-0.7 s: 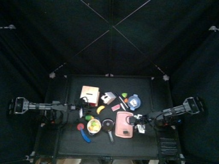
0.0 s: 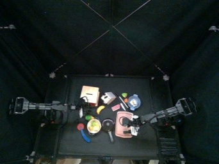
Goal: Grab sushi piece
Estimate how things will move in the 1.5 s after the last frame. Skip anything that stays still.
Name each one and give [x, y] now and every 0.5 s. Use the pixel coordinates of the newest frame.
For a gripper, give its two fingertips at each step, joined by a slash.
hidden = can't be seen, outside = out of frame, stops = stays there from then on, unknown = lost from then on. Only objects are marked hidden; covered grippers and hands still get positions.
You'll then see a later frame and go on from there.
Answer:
right gripper: [126, 132]/[125, 123] [125, 134]/[125, 125] [125, 134]/[125, 127] [125, 134]/[125, 130]

